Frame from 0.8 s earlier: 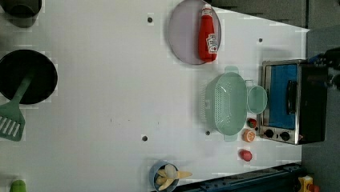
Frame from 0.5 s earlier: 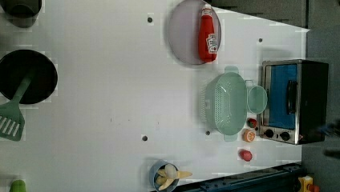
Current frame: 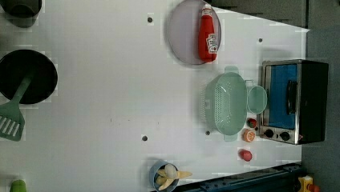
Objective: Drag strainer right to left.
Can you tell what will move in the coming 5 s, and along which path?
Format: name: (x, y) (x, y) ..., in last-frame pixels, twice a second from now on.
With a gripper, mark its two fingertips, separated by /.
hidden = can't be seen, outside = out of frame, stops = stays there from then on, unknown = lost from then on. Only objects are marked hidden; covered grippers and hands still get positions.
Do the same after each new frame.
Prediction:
green oval strainer: (226, 104) (226, 104) (226, 104) (226, 104) (225, 103) (218, 102) (205, 102) (196, 101) (184, 100) (165, 100) (149, 101)
black robot gripper: outside outside outside (216, 97)/(216, 120) (215, 92)/(215, 114) (207, 92)/(208, 116) (192, 92)/(194, 115) (181, 89)/(182, 114) (168, 87)/(168, 112) (142, 87)/(144, 112) (125, 90)/(127, 116)

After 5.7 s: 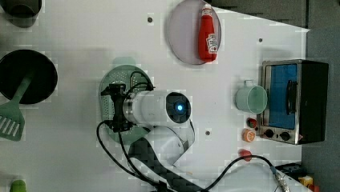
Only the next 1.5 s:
black robot gripper: (101, 94)/(104, 122) (120, 94)/(127, 121) (203, 63)/(213, 93) (284, 28)/(290, 61)

